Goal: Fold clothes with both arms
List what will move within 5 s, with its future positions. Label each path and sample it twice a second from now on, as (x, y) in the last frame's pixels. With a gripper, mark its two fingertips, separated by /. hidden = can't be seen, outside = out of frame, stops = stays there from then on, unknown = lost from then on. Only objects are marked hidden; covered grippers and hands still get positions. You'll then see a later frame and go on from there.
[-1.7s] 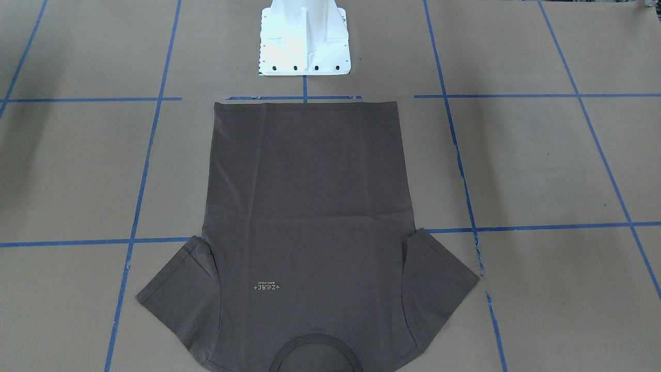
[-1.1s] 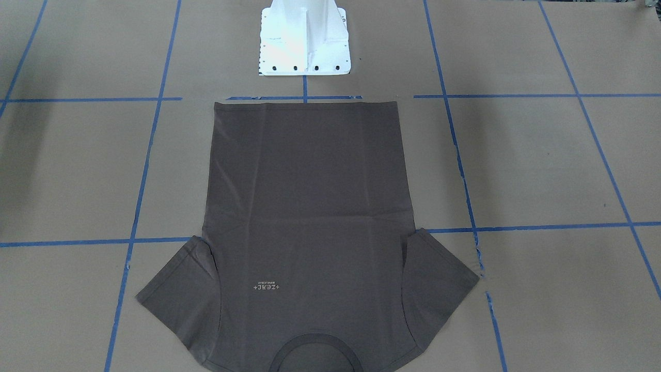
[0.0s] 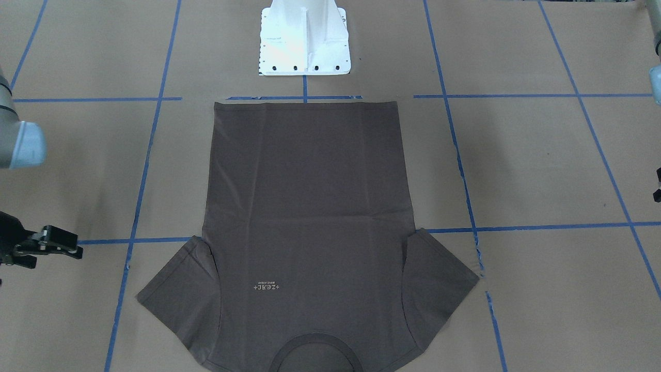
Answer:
robot's left gripper: outside/(657, 202) outside/(647, 207) outside/(645, 207) outside/(645, 207) outside/(645, 207) outside/(645, 208) outside/(645, 210) outside/(645, 211) outside/(644, 213) (592, 243)/(549, 233) (509, 270)/(470, 270)
robot's right gripper: (77, 253)/(34, 262) (148, 276)/(108, 280) (161, 288)/(120, 291) (161, 293)/(124, 295) (162, 293)/(132, 294) (161, 295)/(147, 296) (174, 296)/(173, 296) (245, 292)/(244, 292) (281, 282)/(261, 287) (269, 260)/(227, 266) (211, 215)/(167, 216)

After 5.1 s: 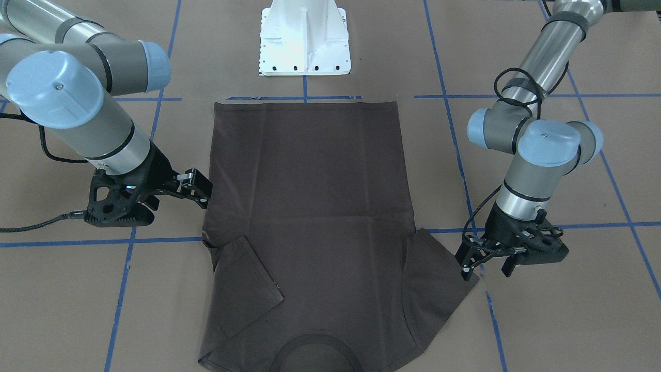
robot's left gripper: (504, 276)/(465, 279) (490, 282)/(454, 286) (484, 279)/(449, 284) (480, 280)/(450, 284) (463, 284)/(461, 285) (437, 288)/(436, 288) (363, 283)/(362, 284) (356, 277)/(331, 282) (373, 231)/(335, 232) (409, 162)/(369, 158) (412, 146)/(371, 142)
robot's right gripper: (205, 206)/(160, 207) (201, 195)/(156, 198) (202, 195)/(157, 198) (202, 196)/(157, 198) (201, 198)/(156, 200) (199, 198)/(155, 200) (197, 197)/(153, 199) (194, 198)/(150, 199) (193, 176)/(155, 178) (218, 122)/(185, 122) (228, 107)/(197, 107)

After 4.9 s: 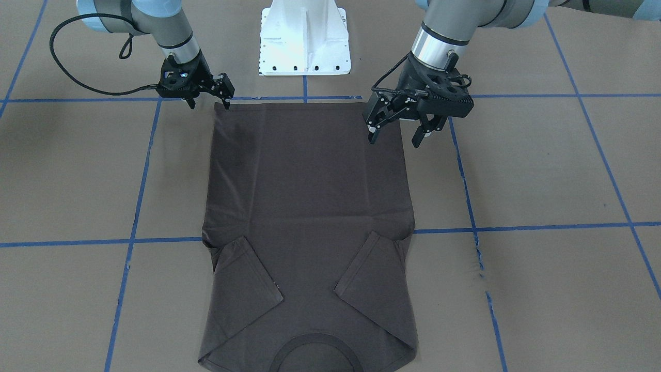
robot's left gripper: (412, 147)/(372, 143) (412, 146)/(372, 142) (414, 147)/(373, 143) (415, 148)/(375, 145) (415, 143)/(377, 142) (398, 104)/(368, 109) (405, 98)/(379, 107) (407, 102)/(381, 113) (403, 103)/(380, 112) (396, 106)/(384, 110) (386, 105)/(385, 105)
robot's right gripper: (227, 108)/(195, 108) (231, 108)/(201, 107) (232, 110)/(207, 110) (223, 111)/(219, 111) (223, 105)/(222, 105) (226, 97)/(225, 97) (229, 92)/(228, 92) stops

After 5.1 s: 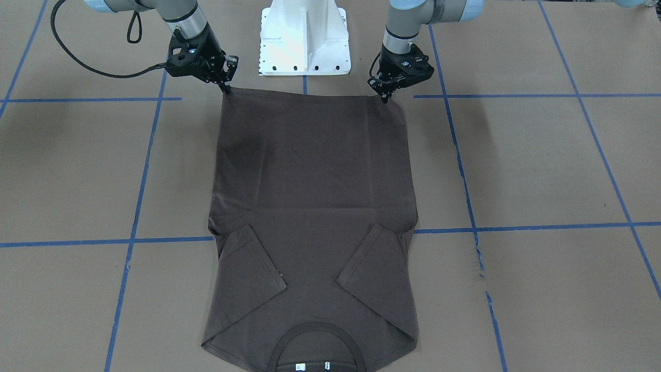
dark brown T-shirt: (312, 231) (309, 210) (307, 189) (305, 174) (305, 201) (304, 220) (304, 226) (304, 228) stops
robot's left gripper: (385, 103)/(384, 103) (385, 85)/(384, 85) (377, 46)/(376, 46) (380, 56)/(379, 56) (390, 104)/(389, 104) (403, 169)/(401, 169) (406, 226)/(404, 226) (414, 253)/(413, 254) (413, 261)/(412, 261) (408, 262)/(406, 263) (421, 257)/(388, 266)
robot's right gripper: (228, 92)/(227, 92) (217, 71)/(216, 71) (216, 36)/(215, 37) (217, 58)/(216, 58) (193, 120)/(192, 121) (192, 182)/(191, 182) (193, 238)/(192, 238) (191, 267)/(190, 267) (194, 272)/(193, 272) (204, 271)/(195, 270) (222, 256)/(189, 254)

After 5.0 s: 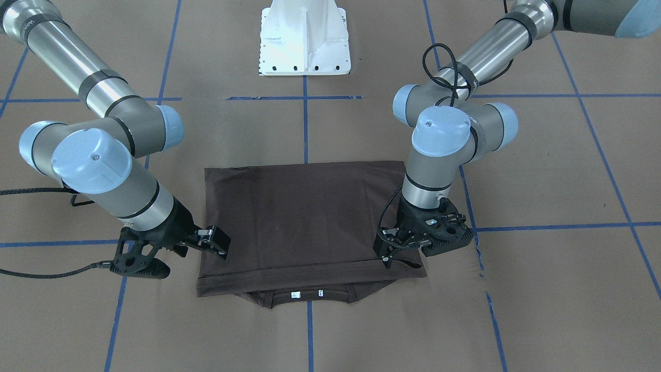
dark brown T-shirt: (307, 230) (307, 230) (307, 230) (307, 230) (307, 230) (307, 230) (307, 230) (304, 227) (288, 206) (271, 185) (257, 166)
robot's left gripper: (421, 257)/(388, 266) (418, 254)/(381, 264) (416, 252)/(378, 261) (413, 248)/(375, 257) (413, 248)/(375, 256) (412, 248)/(374, 256) (411, 248)/(373, 256) (411, 248)/(373, 256) (412, 248)/(373, 256) (410, 247)/(372, 255) (408, 245)/(370, 252)
robot's right gripper: (222, 256)/(189, 254) (234, 193)/(200, 192) (231, 174)/(201, 173) (222, 172)/(204, 172) (217, 159)/(210, 159) (215, 155)/(214, 155) (222, 172)/(195, 171) (228, 185)/(197, 183) (216, 184)/(213, 183) (210, 156)/(209, 156) (199, 86)/(198, 86)

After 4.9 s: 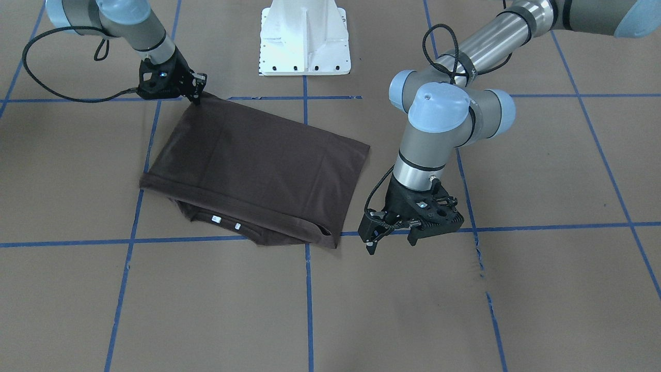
dark brown T-shirt: (259, 170) (253, 156) (247, 142) (247, 142) (247, 142) (247, 142) (247, 142) (247, 142) (247, 142) (247, 142) (256, 148)
robot's left gripper: (408, 245)/(370, 252) (408, 243)/(370, 250) (392, 200)/(357, 204) (359, 140)/(332, 150) (355, 116)/(331, 130) (358, 122)/(335, 136) (360, 129)/(337, 143) (358, 132)/(339, 143) (355, 135)/(341, 143) (351, 136)/(342, 141) (347, 140)/(347, 140)
robot's right gripper: (198, 104)/(197, 104) (209, 62)/(204, 63) (226, 73)/(202, 76) (224, 96)/(192, 100) (232, 117)/(199, 118) (232, 119)/(199, 121) (230, 120)/(197, 123) (230, 120)/(196, 123) stops

